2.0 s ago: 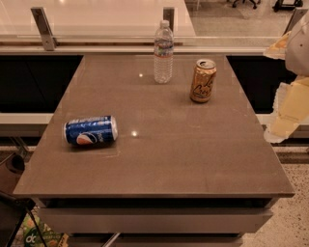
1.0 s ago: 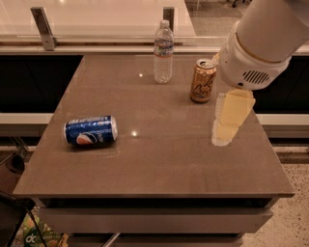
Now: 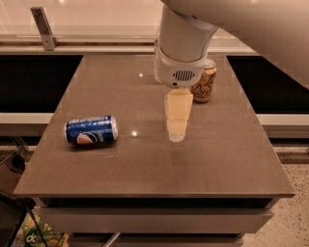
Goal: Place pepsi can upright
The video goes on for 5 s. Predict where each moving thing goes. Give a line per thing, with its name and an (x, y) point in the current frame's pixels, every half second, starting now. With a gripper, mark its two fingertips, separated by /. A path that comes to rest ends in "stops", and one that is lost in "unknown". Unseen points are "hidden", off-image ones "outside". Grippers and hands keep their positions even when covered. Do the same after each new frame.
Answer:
robot gripper with yellow fingers: (176, 140)/(173, 63) (160, 143)/(158, 69) (147, 147)/(145, 73) (134, 150)/(134, 76) (122, 153)/(124, 80) (109, 149)/(109, 80) (103, 149)/(102, 83) (99, 152)/(98, 87) (93, 154)/(92, 90) (86, 155)/(86, 93) (85, 146)/(84, 117)

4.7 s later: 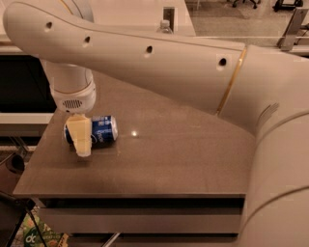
blue Pepsi can: (91, 131) (91, 130) (90, 130) (91, 130) (92, 127) (97, 122) (105, 116) (108, 108) (112, 100) (108, 105) (101, 113)
robot gripper with yellow fingers: (84, 155)/(84, 94) (85, 145)/(83, 118) (85, 144)/(83, 118) (85, 143)/(83, 118) (86, 140)/(84, 116) (92, 135)/(92, 110) (100, 130)/(101, 104) (103, 122)/(102, 95) (106, 114)/(103, 85) (104, 119)/(100, 89) (97, 127)/(96, 96)

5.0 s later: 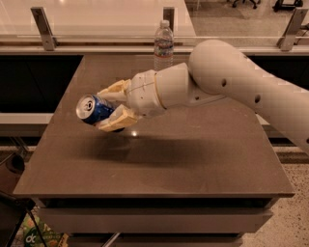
blue Pepsi can: (101, 113) (99, 117) (98, 119) (95, 119) (93, 121) (90, 125) (87, 128) (86, 129) (85, 129) (82, 130) (76, 136)
robot gripper with yellow fingers: (97, 127)/(96, 96) (94, 130)/(94, 99) (92, 132)/(93, 101) (90, 132)/(91, 101) (86, 134)/(89, 103) (83, 138)/(87, 108) (79, 140)/(84, 110) (79, 141)/(84, 111) (78, 142)/(83, 111) (81, 148)/(87, 106) (92, 164)/(97, 93)

